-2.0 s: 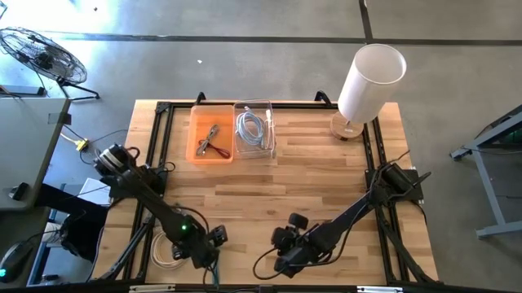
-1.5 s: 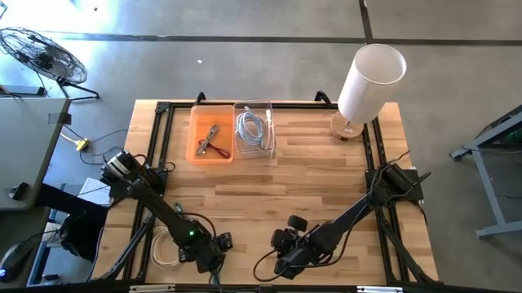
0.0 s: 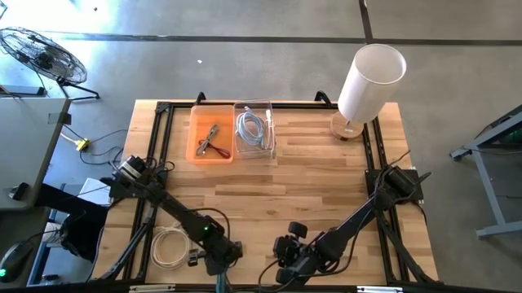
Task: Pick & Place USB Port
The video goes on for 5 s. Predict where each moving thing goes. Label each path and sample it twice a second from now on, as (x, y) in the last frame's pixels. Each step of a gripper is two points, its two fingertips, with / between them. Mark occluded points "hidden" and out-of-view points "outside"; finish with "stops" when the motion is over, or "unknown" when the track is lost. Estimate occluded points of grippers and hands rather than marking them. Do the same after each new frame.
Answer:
teal bundled USB cable: (220, 277) (221, 278) hidden hidden hidden (215, 131) (216, 136) stops
robot's left gripper: (219, 265)/(218, 266) (221, 273)/(220, 273) (220, 253)/(219, 253) (211, 175)/(210, 175) (199, 129)/(199, 129) (206, 122)/(204, 127) (192, 135)/(189, 141) (182, 185)/(179, 190) (188, 201)/(184, 207) (186, 211)/(182, 217) (184, 210)/(180, 217)
robot's right gripper: (274, 256)/(276, 249) (275, 258)/(277, 250) (275, 258)/(277, 250) (274, 254)/(275, 246) (272, 243)/(274, 235) (275, 233)/(277, 225) (273, 227)/(275, 220) (272, 226)/(274, 219) (273, 228)/(274, 221) (271, 230)/(273, 223) (271, 232)/(272, 225)

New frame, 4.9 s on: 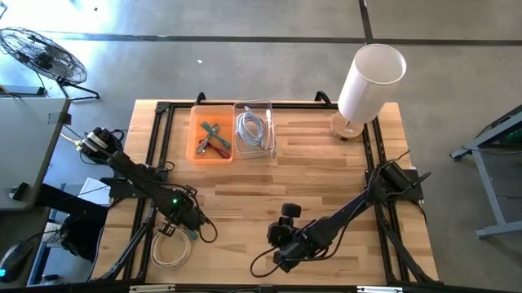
teal bundled USB cable: (186, 221) (195, 193) (204, 165) (209, 148) stops
robot's left gripper: (183, 210)/(180, 216) (187, 208)/(187, 209) (198, 171)/(197, 172) (200, 129)/(199, 130) (203, 130)/(203, 132) (202, 137)/(200, 145) (186, 164)/(184, 172) (180, 194)/(177, 203) (176, 212)/(173, 222) (179, 219)/(176, 228) (182, 230)/(178, 239)

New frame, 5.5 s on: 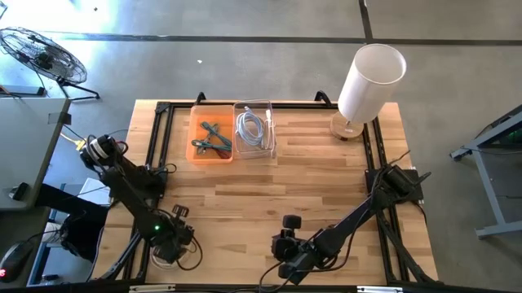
white coiled cable: (170, 247) (189, 209) (208, 171) (229, 135) (256, 115) (261, 116) (260, 121) (259, 127) stops
robot's left gripper: (183, 225)/(181, 230) (199, 209)/(198, 210) (226, 161)/(226, 162) (246, 127)/(245, 128) (262, 89)/(262, 91) (260, 95)/(260, 96) (263, 99)/(263, 100) (263, 110)/(263, 112) (265, 108)/(265, 118) (267, 109)/(265, 119) (240, 110)/(240, 110)
robot's right gripper: (271, 246)/(272, 239) (270, 242)/(271, 235) (271, 234)/(274, 227) (273, 231)/(276, 224) (276, 229)/(279, 222) (277, 228)/(280, 221) (280, 224)/(282, 217) (284, 219)/(286, 213) (285, 221)/(287, 215) (288, 214)/(290, 207) (300, 188)/(301, 188)

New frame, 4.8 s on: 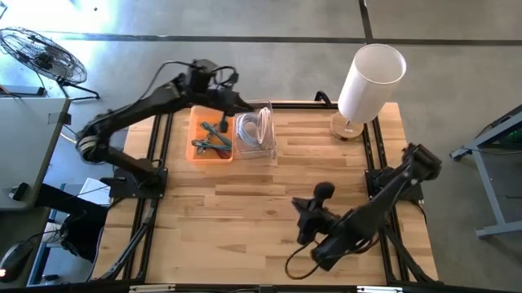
robot's left gripper: (255, 109)/(255, 110) (203, 122)/(203, 122) (176, 134)/(176, 134) (177, 154)/(177, 154) (189, 164)/(189, 164) (202, 179)/(202, 179) (202, 183)/(202, 183) (203, 182)/(203, 182) (206, 169)/(206, 169) (206, 153)/(206, 153) (207, 160)/(207, 160)
robot's right gripper: (291, 202)/(292, 199) (318, 170)/(318, 170) (346, 150)/(346, 150) (346, 160)/(346, 160) (335, 175)/(335, 175) (329, 176)/(329, 176) (324, 167)/(324, 167) stops

